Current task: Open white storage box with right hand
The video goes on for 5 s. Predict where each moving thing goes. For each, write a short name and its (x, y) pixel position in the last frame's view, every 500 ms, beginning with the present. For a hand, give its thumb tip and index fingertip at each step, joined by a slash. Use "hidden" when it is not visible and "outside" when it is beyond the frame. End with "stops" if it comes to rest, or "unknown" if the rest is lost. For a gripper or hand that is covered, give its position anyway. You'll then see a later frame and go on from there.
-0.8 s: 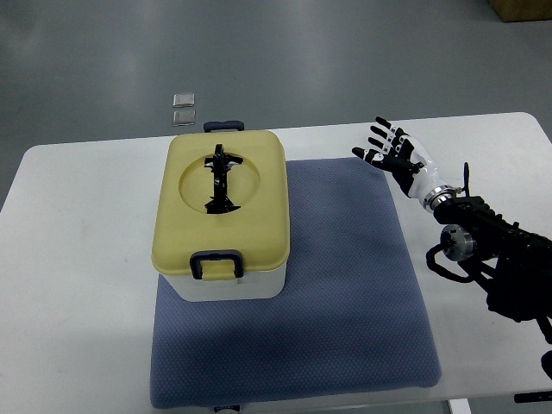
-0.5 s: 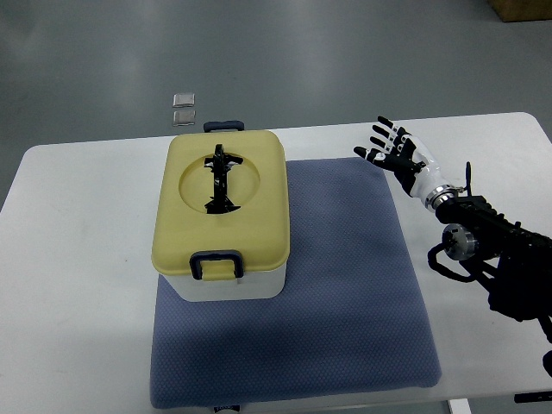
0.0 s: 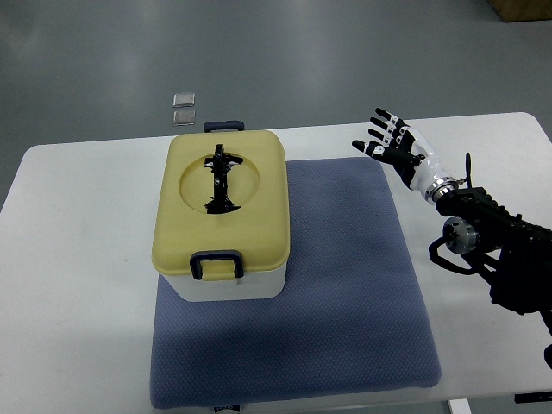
white five-fingered robot hand: (354, 144)/(377, 110) (326, 131)/(336, 80) (300, 123)/(291, 61) (277, 140)/(236, 88) (254, 157)/(180, 115) (251, 174)/(176, 153) (248, 188)/(179, 184) (247, 197)/(191, 199) (248, 195)/(195, 199) (250, 186)/(196, 190) (244, 184)/(207, 187)

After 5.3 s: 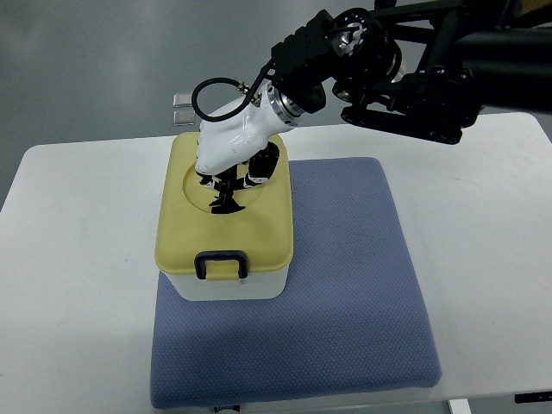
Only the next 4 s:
yellow lid with black handle: (225, 199) (216, 182) (203, 118) (309, 100) (355, 142) (377, 175) (367, 192) (369, 193) (372, 194)
white five-fingered robot hand: (239, 184)/(215, 185) (229, 155)/(201, 159) (235, 83)/(206, 79) (336, 66)/(315, 61) (381, 114)/(361, 109) (400, 153)/(382, 148) (384, 171)/(367, 161) (372, 150)/(355, 120) (361, 129)/(342, 79)

